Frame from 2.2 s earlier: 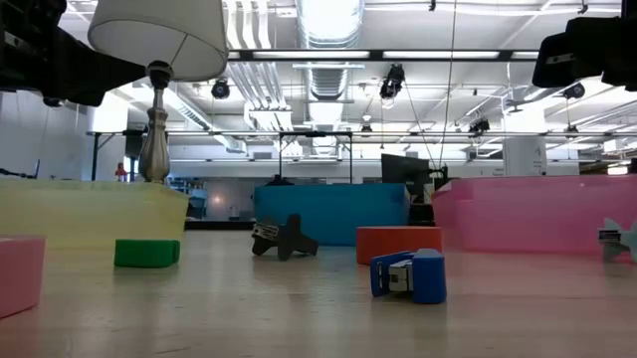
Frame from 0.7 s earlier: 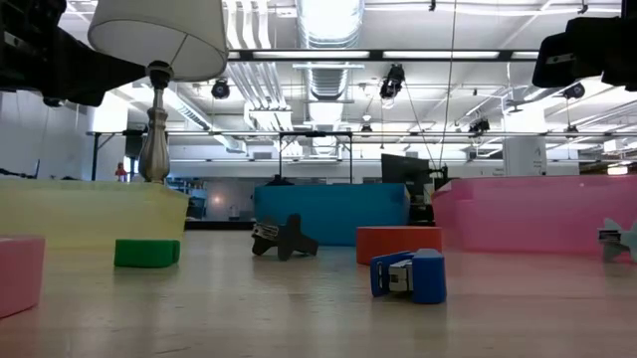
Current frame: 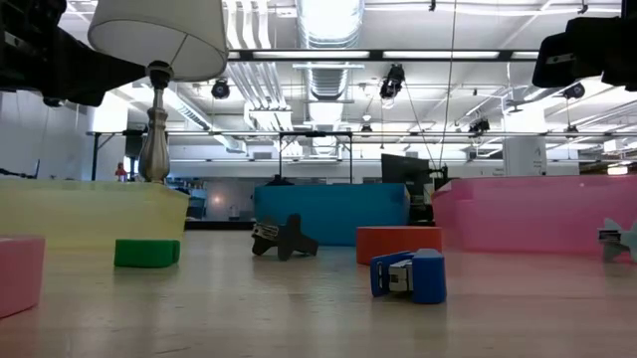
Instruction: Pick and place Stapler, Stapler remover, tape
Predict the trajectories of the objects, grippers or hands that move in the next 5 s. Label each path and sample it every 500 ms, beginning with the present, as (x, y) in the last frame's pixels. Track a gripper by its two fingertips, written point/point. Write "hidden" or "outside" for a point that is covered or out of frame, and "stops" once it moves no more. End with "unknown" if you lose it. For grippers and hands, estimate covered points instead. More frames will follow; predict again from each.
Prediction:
robot's right gripper: (574, 26)/(574, 26) (574, 26)/(574, 26) (574, 26)/(574, 26) (541, 44)/(541, 44) stops

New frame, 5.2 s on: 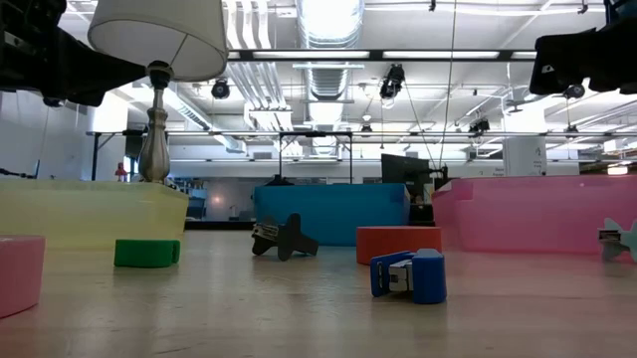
robot's left gripper: (144, 76)/(143, 76) (137, 80)/(136, 80) (138, 83)/(138, 82) (139, 83)/(138, 83) (132, 78)/(132, 78) (132, 78)/(132, 78) (132, 78)/(132, 78) (133, 75)/(132, 74) (126, 59)/(125, 57) (146, 8)/outside (173, 45)/(140, 14)
robot's right gripper: (539, 45)/(539, 45) (539, 45)/(539, 45) (539, 45)/(539, 45) (539, 45)/(539, 45) (539, 45)/(539, 45) outside outside outside outside outside outside/(435, 6)

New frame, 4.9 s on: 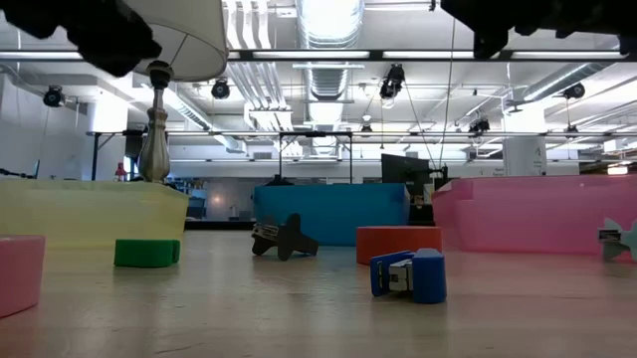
green stapler: (147, 253) (147, 253) (147, 253) (147, 253) (167, 252) (239, 243) (239, 243) (239, 243) (242, 243) (249, 243) (256, 244)
robot's left gripper: (161, 43)/(129, 13) (187, 153)/(156, 137) (156, 229)/(121, 223) (154, 253)/(119, 247) (160, 251)/(144, 250) (166, 244)/(162, 244) (245, 208)/(232, 207) (238, 218)/(231, 221) (238, 219)/(234, 218) (239, 224)/(236, 223) (250, 250)/(247, 256)
robot's right gripper: outside/(438, 4) outside/(427, 10) (434, 7)/(424, 24) (431, 14)/(422, 30) (429, 22)/(421, 36) stops

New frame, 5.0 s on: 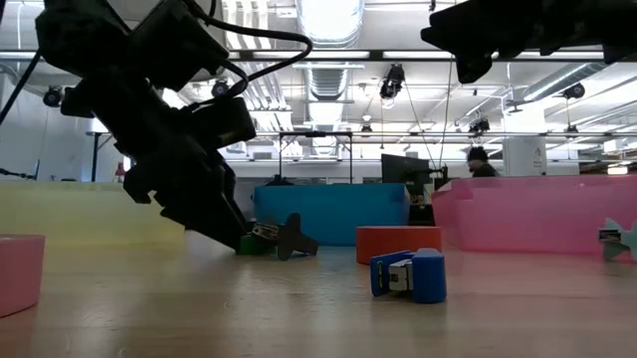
green stapler: (256, 244) (256, 232) (257, 221) (196, 155) (142, 147) hidden hidden hidden hidden hidden hidden
robot's left gripper: (250, 250)/(247, 256) (249, 243)/(247, 245) (249, 219)/(248, 219) (192, 145)/(190, 144) (115, 152)/(116, 153) (104, 190)/(108, 192) (118, 204)/(130, 208) (140, 185)/(150, 189) (203, 144)/(204, 140) (240, 103)/(228, 97) (257, 120)/(247, 116)
robot's right gripper: (427, 24)/(420, 35) (427, 25)/(421, 35) (426, 26)/(421, 34) (426, 27)/(422, 34) (427, 26)/(421, 35) (426, 28)/(422, 34) (426, 27)/(421, 35) (426, 27)/(421, 35) (426, 27)/(421, 34) outside/(418, 7) outside

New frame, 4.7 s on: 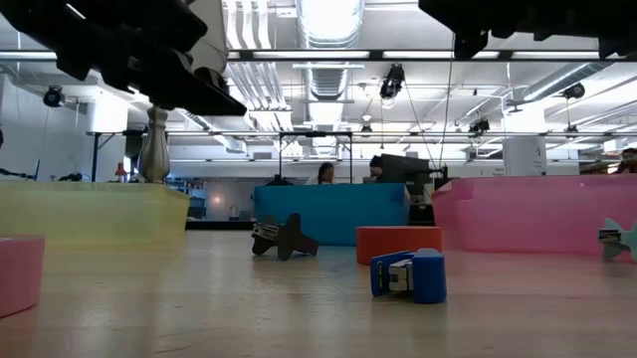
blue stapler: (408, 275) (408, 275) (408, 275) (392, 270) (381, 267) (390, 270) (390, 270) (385, 262) (359, 258) (331, 265) (311, 271)
robot's left gripper: (247, 113)/(234, 109) (258, 124)/(247, 121) (258, 124)/(247, 122) (258, 124)/(247, 122) (257, 128)/(246, 124) (253, 134)/(243, 129) stops
robot's right gripper: outside/(416, 4) outside/(368, 10) (448, 101)/(400, 131) (471, 245)/(424, 250) (426, 258)/(391, 253) (416, 198)/(388, 196) (421, 222)/(388, 217) (427, 251)/(394, 245) (398, 250)/(372, 245) (378, 255)/(352, 250) (345, 253)/(312, 244)

